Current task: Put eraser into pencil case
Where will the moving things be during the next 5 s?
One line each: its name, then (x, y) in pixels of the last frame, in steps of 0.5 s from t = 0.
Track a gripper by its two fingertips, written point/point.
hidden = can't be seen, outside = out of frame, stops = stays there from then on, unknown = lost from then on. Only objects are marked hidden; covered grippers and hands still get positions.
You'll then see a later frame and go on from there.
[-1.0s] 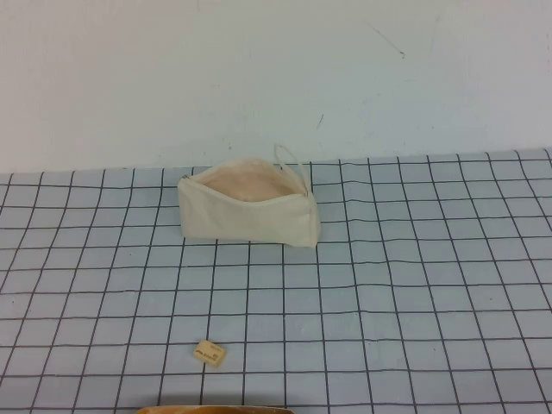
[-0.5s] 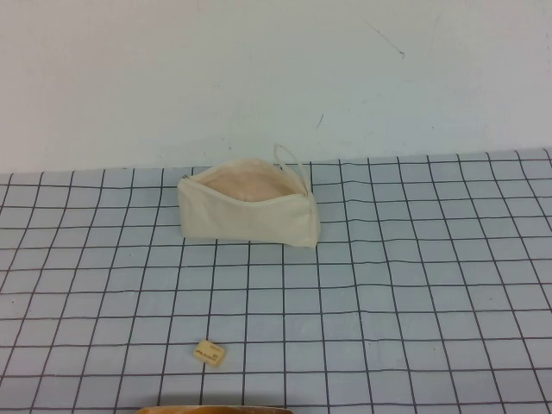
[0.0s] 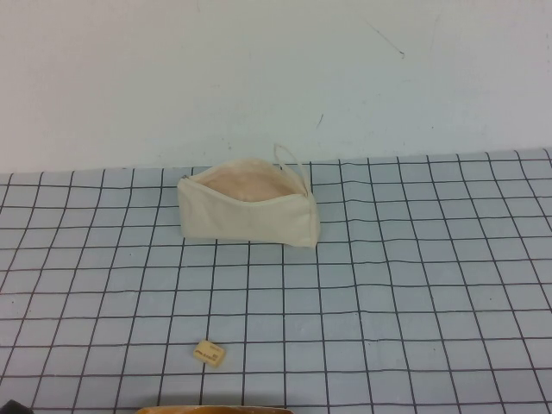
robot's left gripper: outside (19, 403)/(19, 403) (76, 302)/(76, 302) (170, 325)/(206, 347) (194, 340)/(230, 359) (200, 323)/(220, 334) (226, 153)/(246, 164) (228, 171)/(256, 183) (226, 123)/(228, 124) (143, 213)/(143, 213) (37, 247)/(37, 248)

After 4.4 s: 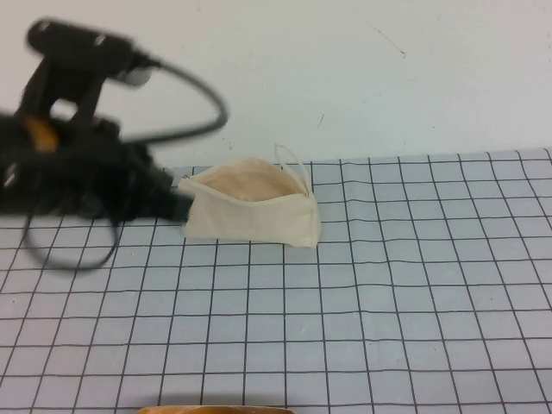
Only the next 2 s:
robot's left gripper: (165, 183)/(165, 183) (50, 244)/(51, 244) outside outside outside

